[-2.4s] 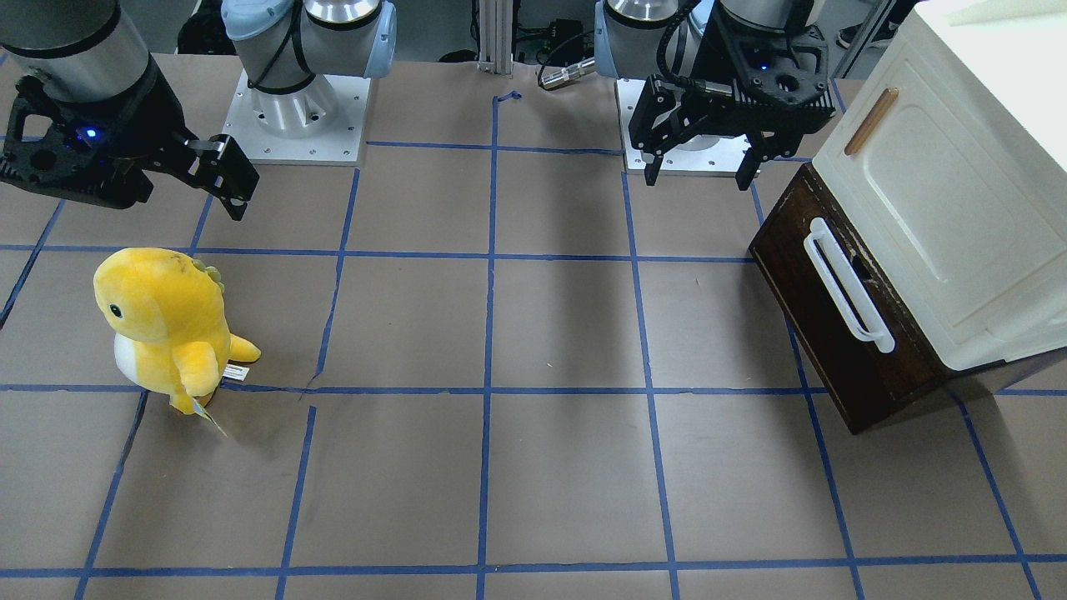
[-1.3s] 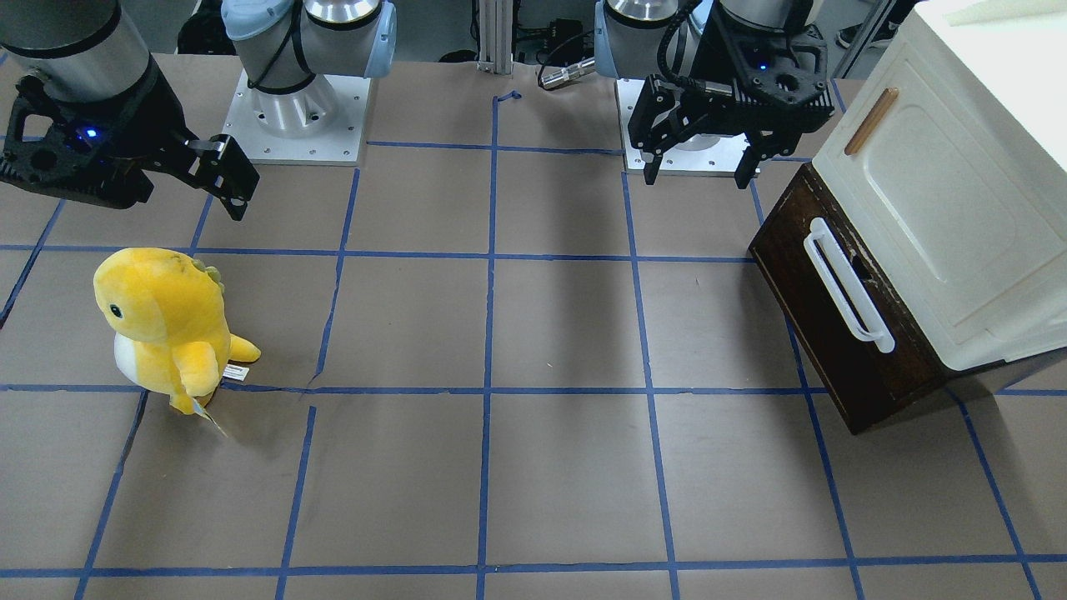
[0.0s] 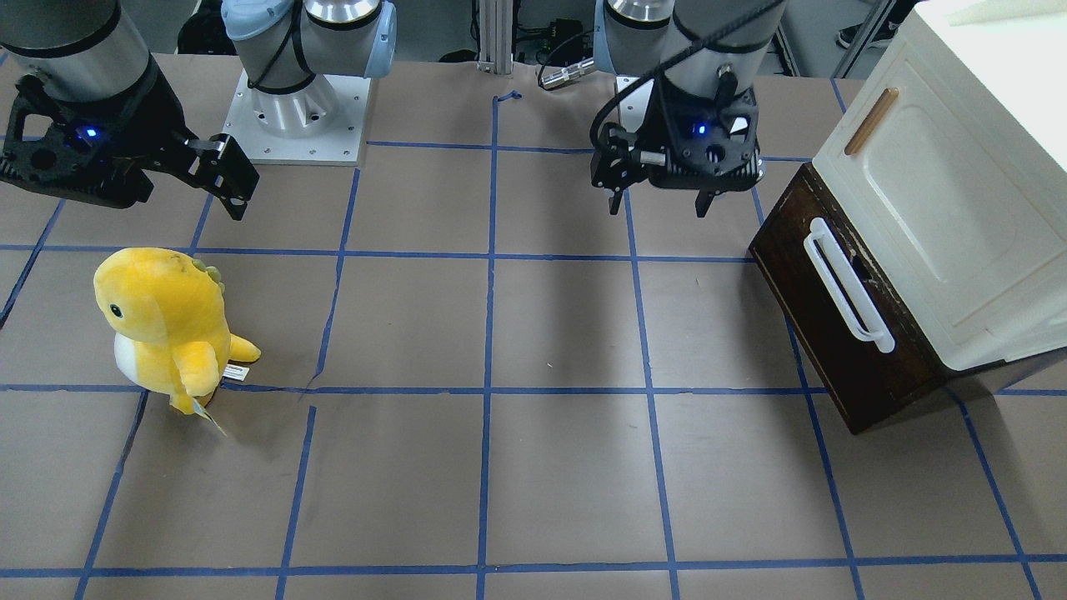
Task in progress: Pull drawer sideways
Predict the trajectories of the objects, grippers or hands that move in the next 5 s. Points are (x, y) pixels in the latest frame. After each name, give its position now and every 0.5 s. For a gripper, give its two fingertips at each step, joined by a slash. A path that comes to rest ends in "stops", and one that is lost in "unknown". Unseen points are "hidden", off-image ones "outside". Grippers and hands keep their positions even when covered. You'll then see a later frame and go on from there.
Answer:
robot's left gripper: (697, 211)/(618, 209) (692, 255)/(622, 263) (744, 256)/(684, 269) (791, 269)/(738, 281) (823, 271)/(772, 279) (847, 271)/(795, 279) (856, 271)/(807, 279) (854, 271)/(807, 286) (848, 276)/(819, 284) (844, 278)/(830, 282) (844, 279)/(831, 282)

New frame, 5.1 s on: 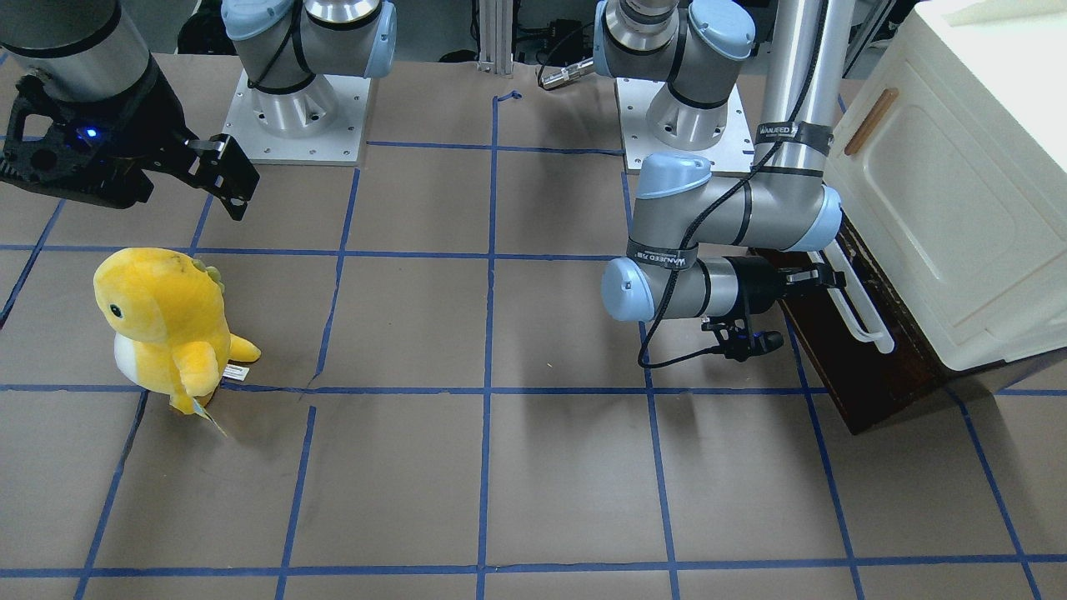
dark brown drawer with white handle: (932, 277) (926, 278) (920, 279) (914, 281) (908, 282) (902, 283) (898, 284) (894, 285) (890, 285) stops
robot's left gripper: (843, 279)/(830, 283) (841, 280)/(828, 283) (833, 281)/(820, 284) (827, 281)/(815, 284) (820, 281)/(808, 285) (813, 282)/(801, 285) (805, 282)/(794, 285) (803, 283)/(791, 286) (799, 283)/(788, 286) stops

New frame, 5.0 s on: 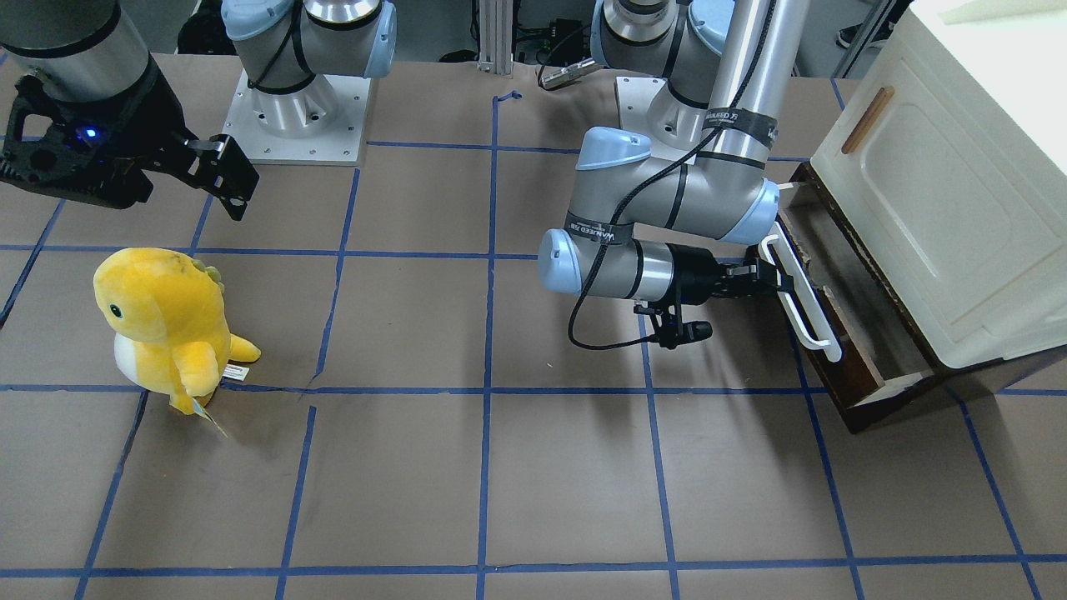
dark brown drawer with white handle: (884, 287) (880, 287) (876, 288) (873, 289) (869, 289) (866, 290) (861, 292) (857, 292) stops
robot's left gripper: (793, 284)/(782, 287) (789, 285)/(778, 288) (785, 287)/(774, 291) (783, 288)/(773, 291) (780, 289)/(769, 293) (775, 289)/(764, 292) (770, 288)/(760, 291) (765, 288)/(755, 291) (763, 289)/(753, 291) (772, 282)/(736, 293) (758, 264)/(704, 283)

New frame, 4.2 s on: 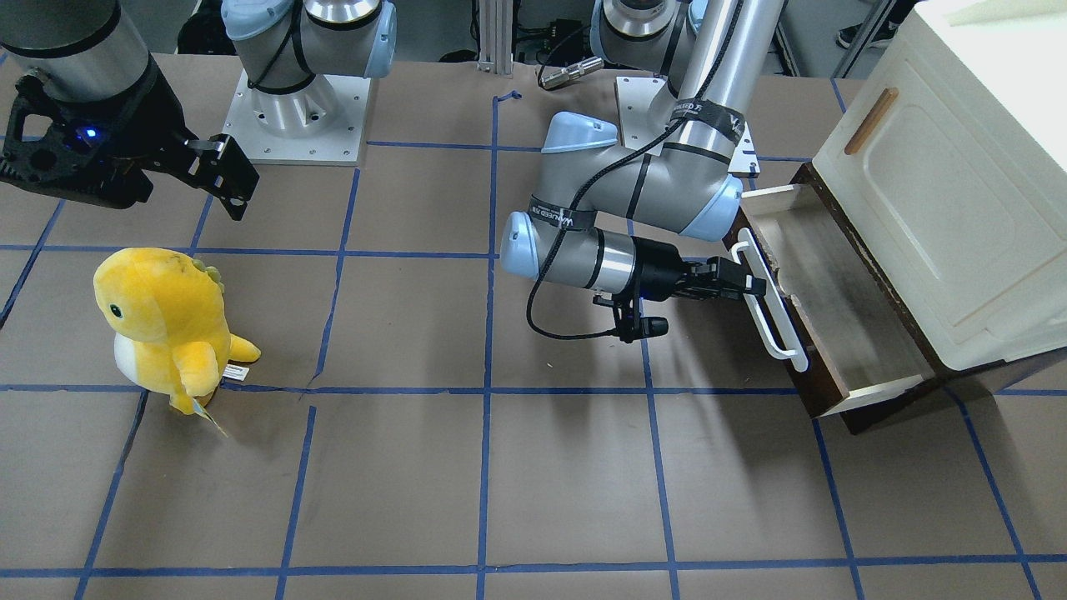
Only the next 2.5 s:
robot's left gripper: (765, 288)/(750, 292) (774, 277)/(732, 293) (741, 255)/(679, 273) (705, 208)/(627, 219) (714, 171)/(631, 172) (712, 157)/(630, 154)

